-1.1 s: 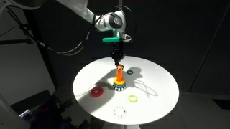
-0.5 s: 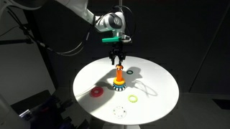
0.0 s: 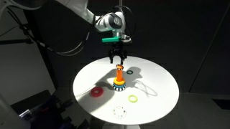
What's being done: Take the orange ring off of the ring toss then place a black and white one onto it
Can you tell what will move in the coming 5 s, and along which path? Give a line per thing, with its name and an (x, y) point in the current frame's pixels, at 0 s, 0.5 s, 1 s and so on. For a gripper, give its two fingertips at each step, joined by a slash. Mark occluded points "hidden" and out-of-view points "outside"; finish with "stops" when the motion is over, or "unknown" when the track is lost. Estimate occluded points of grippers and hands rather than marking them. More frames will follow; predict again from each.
small black and white ring: (120, 67) (120, 67) (120, 67) (120, 67) (119, 67) (119, 67) (119, 68) (119, 73) (119, 79) stops
gripper: (122, 65)/(112, 64) (121, 65)/(112, 63) (123, 64)/(114, 63) (122, 64)/(113, 63) (120, 63)/(111, 61) (118, 64)/(109, 62) (118, 65)/(109, 63) (117, 65)/(108, 62) (116, 64)/(107, 61) (115, 62)/(105, 60) (110, 59)/(101, 56)

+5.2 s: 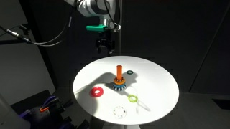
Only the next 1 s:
gripper: (109, 57)/(100, 54) (105, 52)/(97, 49) (104, 49)/(95, 47)

